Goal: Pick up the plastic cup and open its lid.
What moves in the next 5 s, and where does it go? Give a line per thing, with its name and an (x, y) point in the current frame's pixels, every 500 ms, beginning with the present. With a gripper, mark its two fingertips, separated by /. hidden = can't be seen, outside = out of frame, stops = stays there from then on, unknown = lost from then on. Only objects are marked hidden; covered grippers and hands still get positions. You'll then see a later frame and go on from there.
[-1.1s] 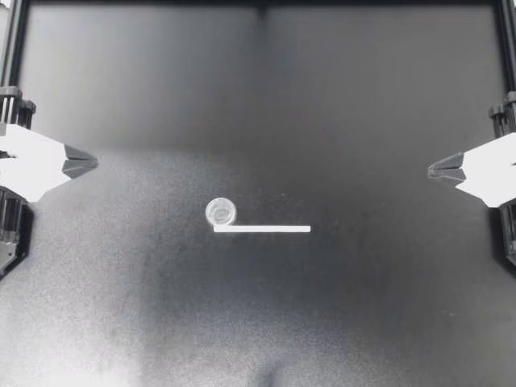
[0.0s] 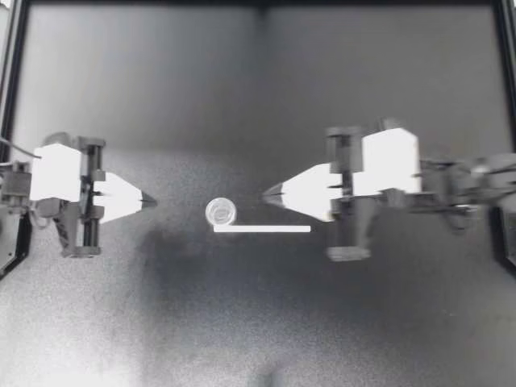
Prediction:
clear plastic cup with lid: (221, 212) (221, 212) (221, 212) (221, 212) (220, 212) (219, 214) (218, 214) (218, 214) (216, 218) (218, 219) (235, 208)
robot's left gripper: (146, 202)/(146, 202) (169, 189)/(167, 230) (197, 195)/(196, 233) (207, 198)/(205, 236) (213, 199)/(211, 237) (212, 199)/(211, 237) (212, 199)/(211, 237) (213, 199)/(212, 237) (215, 199)/(214, 237) (221, 210)/(219, 232) (234, 201)/(233, 223)
robot's right gripper: (273, 198)/(273, 198) (240, 203)/(240, 203) (233, 210)/(233, 210) (233, 214)/(233, 214) (241, 210)/(241, 210) (237, 204)/(237, 204) (225, 203)/(225, 203) (226, 211)/(226, 211) (234, 215)/(234, 215) (234, 215)/(234, 215) (267, 200)/(267, 200)

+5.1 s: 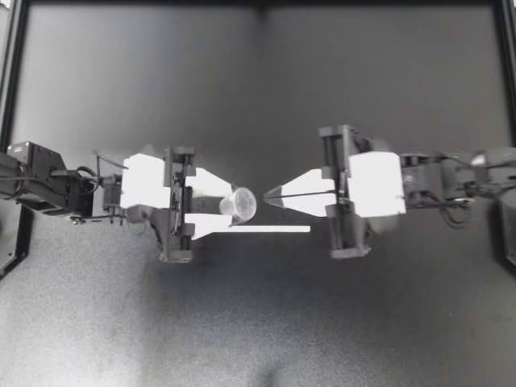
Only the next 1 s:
clear plastic cup with lid: (239, 205) (245, 184) (247, 176)
robot's left gripper: (238, 197)/(237, 220) (240, 179)/(239, 203) (245, 172)/(243, 196)
robot's right gripper: (274, 200)/(274, 200) (285, 212)/(280, 177) (288, 199)/(288, 170)

